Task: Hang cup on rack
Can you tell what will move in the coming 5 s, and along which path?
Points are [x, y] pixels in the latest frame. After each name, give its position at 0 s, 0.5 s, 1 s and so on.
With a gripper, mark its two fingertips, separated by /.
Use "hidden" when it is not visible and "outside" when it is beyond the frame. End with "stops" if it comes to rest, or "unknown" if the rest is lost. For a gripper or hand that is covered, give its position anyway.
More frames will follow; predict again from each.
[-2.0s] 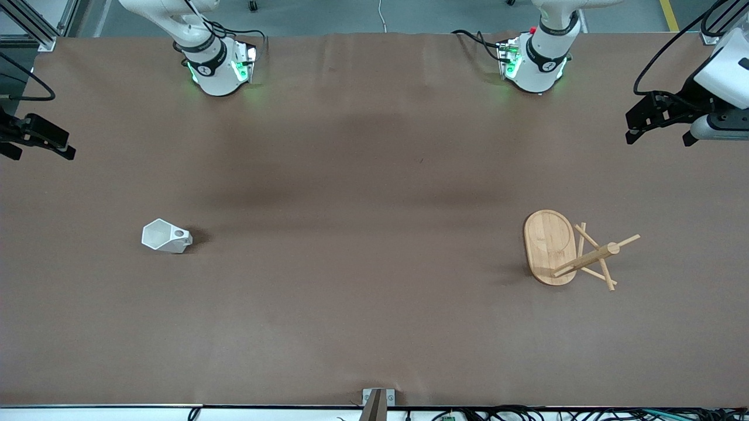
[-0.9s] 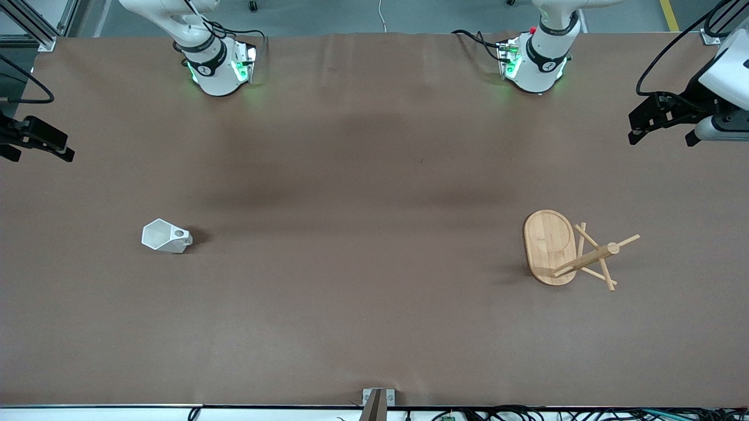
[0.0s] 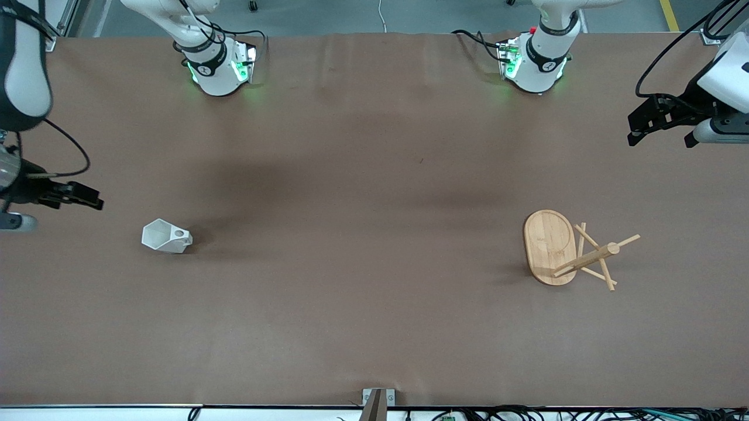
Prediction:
white faceted cup: [166, 236] [166, 236] [166, 236] [167, 236] [167, 237] [173, 231] [195, 220] [247, 213] [304, 193] [352, 158] [370, 124]
robot's left gripper: [632, 142]/[684, 144] [632, 142]/[684, 144] [632, 141]/[684, 143] [632, 141]/[684, 143] [632, 141]/[684, 143] [636, 141]/[688, 142] [636, 141]/[688, 142] [610, 139]/[661, 145] [518, 119]/[560, 144] [432, 73]/[466, 107] [411, 67]/[433, 106]
robot's right gripper: [60, 204]/[99, 205] [97, 219]/[131, 218] [124, 229]/[152, 226] [137, 233]/[159, 231] [146, 237]/[147, 237] [141, 236]/[142, 236] [168, 221]/[169, 221] [226, 217]/[227, 217] [283, 197]/[283, 196] [331, 167]/[332, 167] [348, 137]/[348, 136]

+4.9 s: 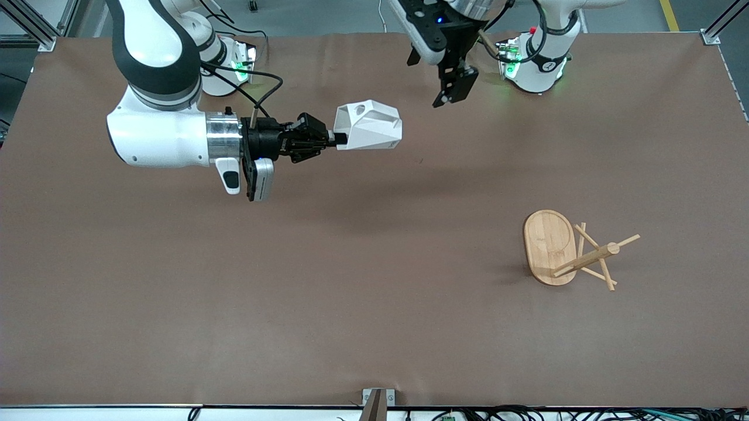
white faceted cup: [369, 126] [379, 115] [380, 111] [380, 107] [380, 103] [423, 139] [470, 178] [518, 218] [534, 223] [544, 221] [550, 221]
robot's left gripper: [413, 65]/[437, 103] [399, 70]/[417, 110] [390, 79]/[407, 119] [389, 84]/[403, 118] [390, 88]/[404, 117] [426, 119]/[452, 141] [492, 172]/[521, 187] [520, 195]/[548, 206] [524, 196]/[550, 208] [540, 191]/[566, 204] [549, 193]/[575, 207]
robot's right gripper: [347, 140]/[347, 139] [358, 129]/[358, 128] [362, 118]/[363, 117] [362, 115]/[363, 115] [363, 117]/[363, 116] [316, 143]/[324, 126] [202, 153]/[230, 136] [100, 152]/[142, 144] [47, 159]/[90, 156] [32, 162]/[80, 160] [35, 158]/[80, 161]

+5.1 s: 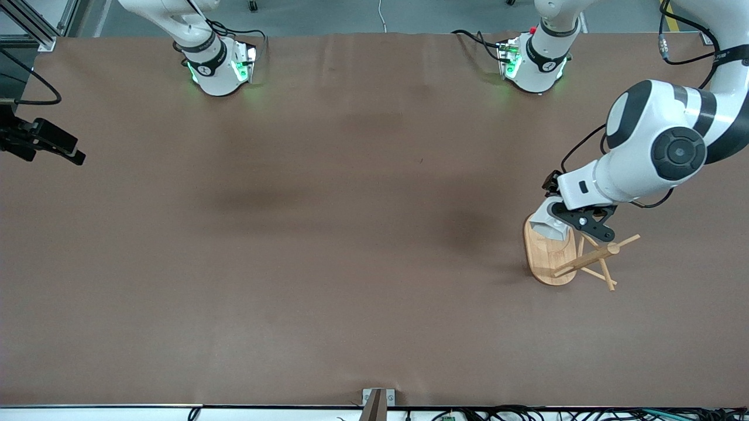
white faceted cup: [550, 221] [556, 226] [557, 230] [567, 236] [567, 243] [572, 250] stops
robot's left gripper: [550, 194]/[575, 208] [555, 201]/[580, 215] [554, 206]/[578, 220] [563, 211]/[587, 225] [562, 218]/[586, 233] [565, 218]/[598, 237] [584, 208]/[625, 224] [595, 202]/[641, 214] [626, 192]/[680, 204] [626, 162]/[683, 172] [618, 139]/[671, 144]

